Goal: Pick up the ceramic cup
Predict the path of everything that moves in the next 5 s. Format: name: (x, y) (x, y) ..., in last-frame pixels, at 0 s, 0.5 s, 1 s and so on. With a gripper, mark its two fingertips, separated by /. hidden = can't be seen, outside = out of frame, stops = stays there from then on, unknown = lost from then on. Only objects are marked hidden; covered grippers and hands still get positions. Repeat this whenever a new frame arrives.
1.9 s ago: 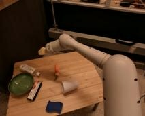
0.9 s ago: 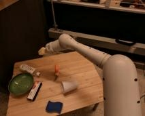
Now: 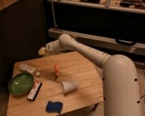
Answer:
robot's right gripper: (38, 52)/(41, 52) (38, 52)/(40, 52) (39, 51)/(42, 50) (49, 49)/(50, 49) (53, 48)/(60, 48) (50, 45)/(63, 43) (51, 42)/(62, 39) (51, 42)/(63, 39) (53, 44)/(64, 39) (62, 51)/(70, 43) (63, 62)/(70, 50)

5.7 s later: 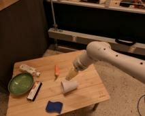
white ceramic cup: (69, 87) (69, 87) (69, 87) (69, 87) (69, 87) (69, 87) (69, 87) (69, 87) (69, 88) (68, 90) (67, 85)
robot's right gripper: (67, 76)/(72, 62) (67, 77)/(72, 63) (68, 78)/(71, 62) (73, 81)/(70, 64) (73, 84)/(69, 68) (71, 91)/(68, 76) (70, 94)/(68, 78) (67, 94)/(65, 79) (66, 94)/(64, 81) (66, 91)/(65, 87) (67, 88)/(67, 87)

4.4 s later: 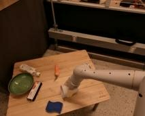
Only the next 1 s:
white ceramic cup: (69, 91) (67, 86) (65, 80)
robot's right gripper: (66, 92)/(64, 86) (67, 89)/(66, 88) (67, 82)/(67, 81)

